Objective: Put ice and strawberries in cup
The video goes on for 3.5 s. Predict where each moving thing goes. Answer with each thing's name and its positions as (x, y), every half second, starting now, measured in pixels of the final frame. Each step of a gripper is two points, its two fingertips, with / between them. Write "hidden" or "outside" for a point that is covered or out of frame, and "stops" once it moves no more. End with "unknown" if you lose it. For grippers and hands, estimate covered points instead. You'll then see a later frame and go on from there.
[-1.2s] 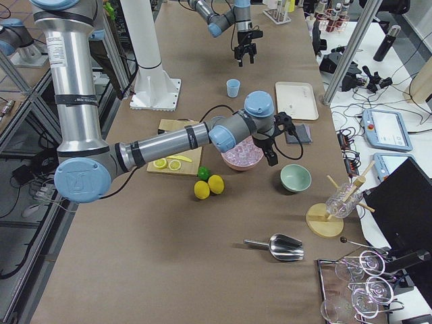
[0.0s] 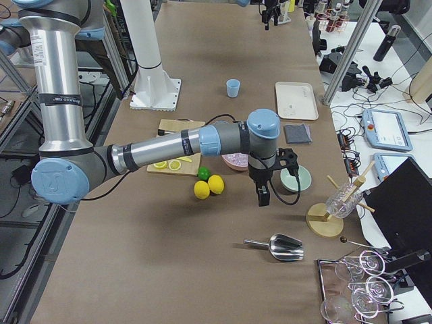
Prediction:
robot's left gripper: (276, 21)/(268, 26) (278, 1)/(271, 8) outside outside outside outside outside/(259, 0) outside/(258, 1)
robot's right gripper: (257, 184)/(262, 205) (258, 181)/(264, 202) (259, 175)/(266, 194) (259, 173)/(267, 192) (259, 172)/(267, 190) (259, 167)/(267, 186) (260, 163)/(269, 181) (259, 163)/(268, 181)

